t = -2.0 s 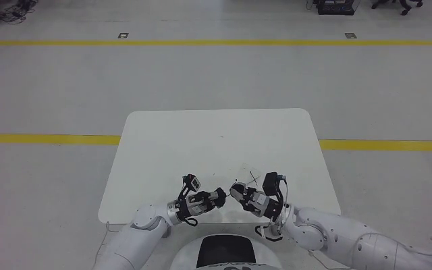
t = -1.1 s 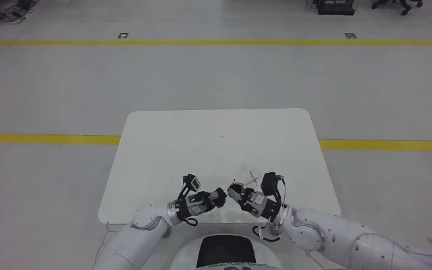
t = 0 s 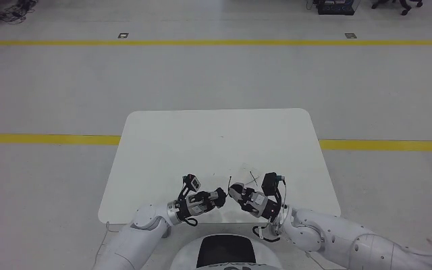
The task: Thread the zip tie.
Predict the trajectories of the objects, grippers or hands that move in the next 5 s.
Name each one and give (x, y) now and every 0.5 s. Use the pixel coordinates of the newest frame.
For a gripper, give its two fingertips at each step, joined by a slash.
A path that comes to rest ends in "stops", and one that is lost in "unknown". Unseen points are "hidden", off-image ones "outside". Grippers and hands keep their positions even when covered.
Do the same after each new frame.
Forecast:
black zip tie: (228, 188) (229, 188) (232, 188) (234, 188) (234, 188) (234, 188) (234, 188) (234, 188) (234, 186) (230, 180) (227, 175)
robot's left gripper: (225, 194)/(225, 193) (225, 194)/(225, 193) (225, 194)/(225, 193) (225, 194)/(225, 193) (225, 194)/(225, 193) (225, 194)/(225, 193) (225, 194)/(225, 193) (225, 194)/(225, 193) (225, 194)/(225, 193) (225, 191)/(225, 191) (218, 182)/(218, 182)
robot's right gripper: (228, 188)/(228, 188) (228, 190)/(231, 185) (235, 203)/(248, 177) (237, 200)/(250, 175) (240, 196)/(250, 174) (234, 182)/(244, 165) (236, 169)/(242, 163) (268, 159)/(256, 165) (289, 175)/(264, 182) (285, 175)/(259, 184) (285, 167)/(252, 189)

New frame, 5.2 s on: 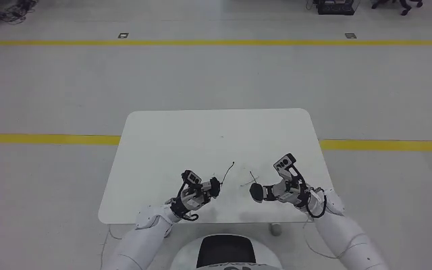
robot's left gripper: (219, 182)/(219, 182) (221, 181)/(220, 181) (223, 179)/(223, 179) (225, 181)/(224, 181) (226, 182)/(226, 182) stops
robot's right gripper: (281, 168)/(249, 192) (277, 165)/(244, 192) (267, 165)/(236, 195) (261, 166)/(231, 196) (245, 172)/(228, 191) (240, 175)/(227, 188) (237, 178)/(229, 186) (233, 182)/(232, 183) stops

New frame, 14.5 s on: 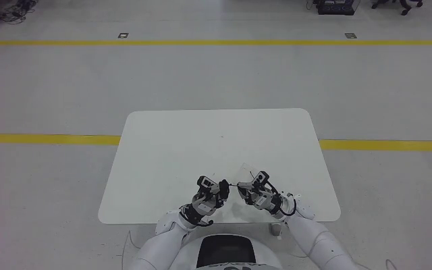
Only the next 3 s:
black zip tie: (234, 185) (232, 188) (228, 189) (219, 181) (209, 172) (207, 170) (207, 170)
robot's left gripper: (228, 184)/(228, 184) (228, 184)/(228, 184) (228, 183)/(228, 183) (208, 168)/(207, 168) (204, 164)/(204, 164) (201, 162)/(201, 162) (201, 162)/(201, 162)
robot's right gripper: (237, 183)/(237, 184) (242, 181)/(242, 181) (259, 167)/(239, 187) (277, 160)/(253, 176) stops

